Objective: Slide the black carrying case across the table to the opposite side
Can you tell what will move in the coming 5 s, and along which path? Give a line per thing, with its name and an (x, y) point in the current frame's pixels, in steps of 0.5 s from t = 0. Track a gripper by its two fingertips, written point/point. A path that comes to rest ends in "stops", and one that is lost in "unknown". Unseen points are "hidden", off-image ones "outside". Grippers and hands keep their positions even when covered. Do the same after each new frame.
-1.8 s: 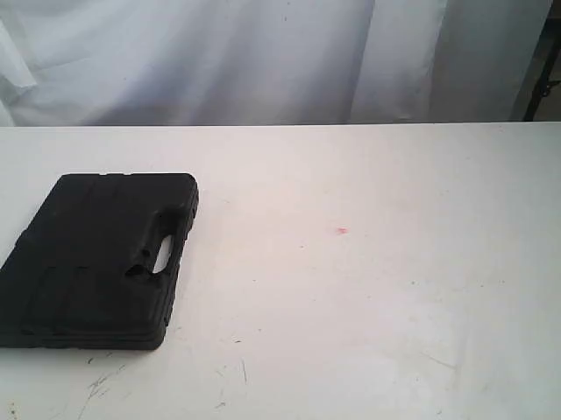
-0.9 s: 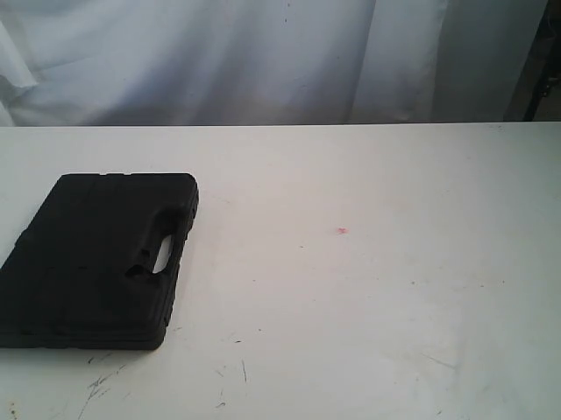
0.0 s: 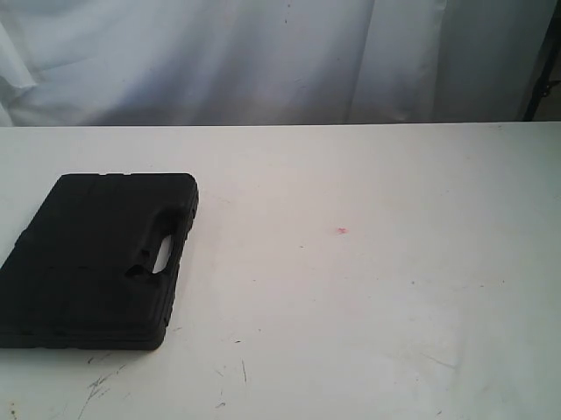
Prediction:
robot's left gripper: outside outside (1, 209)/(1, 209) (47, 144)/(47, 144) (102, 123)/(102, 123) (172, 189)/(174, 188) (180, 228)/(183, 228) (162, 228)/(204, 226) (160, 241)/(201, 238) (171, 244)/(208, 241) (172, 252)/(208, 250)

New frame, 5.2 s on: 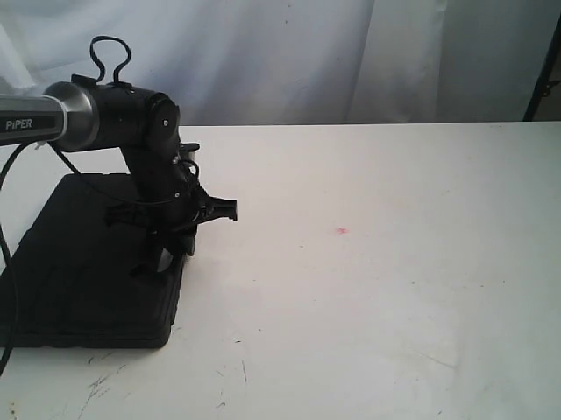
black carrying case: (98, 260) (118, 261) (160, 266) (201, 270) (232, 265) (261, 266) (268, 266) (266, 265) (262, 263) stops
robot's left gripper: (183, 251)/(194, 250) (204, 252)/(214, 251) (244, 257)/(254, 255) (284, 259)/(294, 257) (313, 253)/(323, 251) (341, 254)/(352, 252) (344, 254)/(355, 252) (334, 251)/(374, 244) (331, 247)/(368, 243) (328, 234)/(365, 233) (343, 165)/(344, 165)

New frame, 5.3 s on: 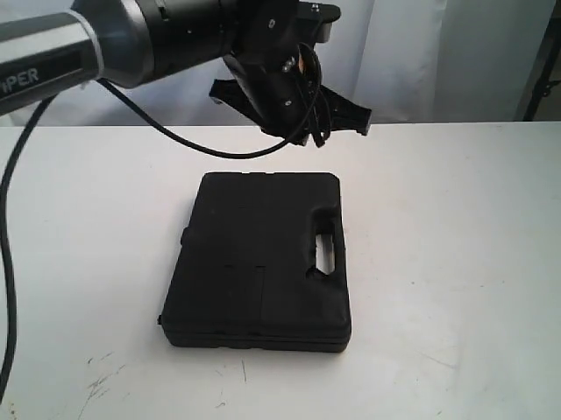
robot's left gripper: (301, 142)/(301, 142) (247, 128)/(247, 128) (173, 175)/(173, 175) (122, 181)/(122, 181) (14, 217)/(14, 217) outside outside outside outside stops

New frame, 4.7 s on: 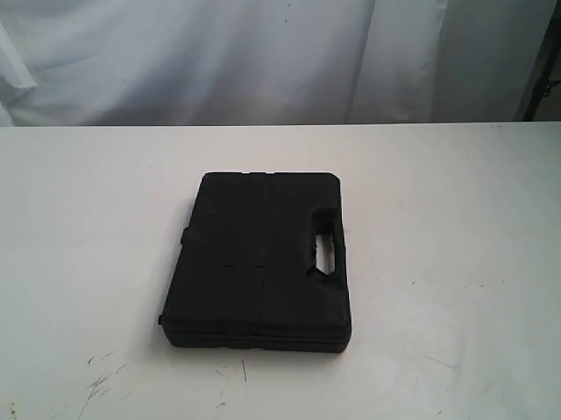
robot's right gripper: outside outside outside outside outside outside outside outside (418, 166)/(418, 166) (352, 201)/(352, 201) (348, 231)/(357, 231)

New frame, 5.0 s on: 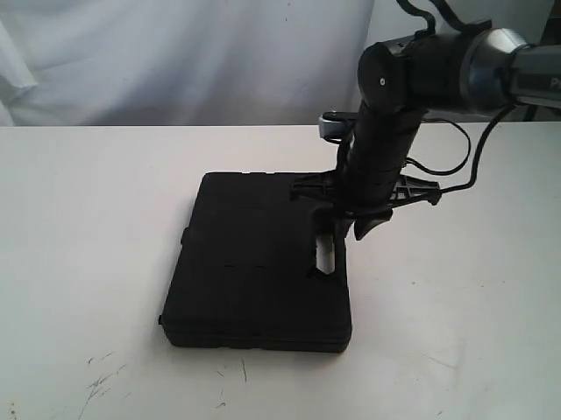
black carrying case: (260, 262) (260, 262) (260, 262) (260, 262) (264, 261) (316, 258) (393, 261) (432, 258) (451, 254) (447, 252) (441, 252)
robot's right gripper: (345, 230)/(356, 231) (319, 213)/(344, 214) (328, 215)/(354, 215) (328, 233)/(354, 233) (336, 244)/(350, 244) (383, 243)/(396, 243) (454, 246)/(468, 245) (496, 247)/(509, 245) (521, 242)/(535, 241) (505, 241)/(518, 241) (500, 241)/(513, 241)

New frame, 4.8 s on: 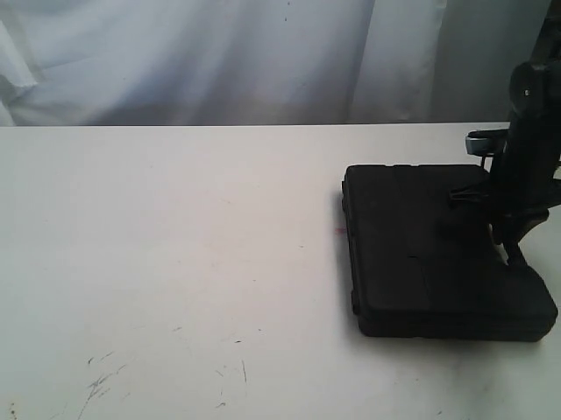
robot's right gripper: (499, 241)/(512, 241) (496, 236)/(512, 236) (494, 169)/(524, 171) (530, 19)/(530, 19) outside outside outside outside outside outside outside

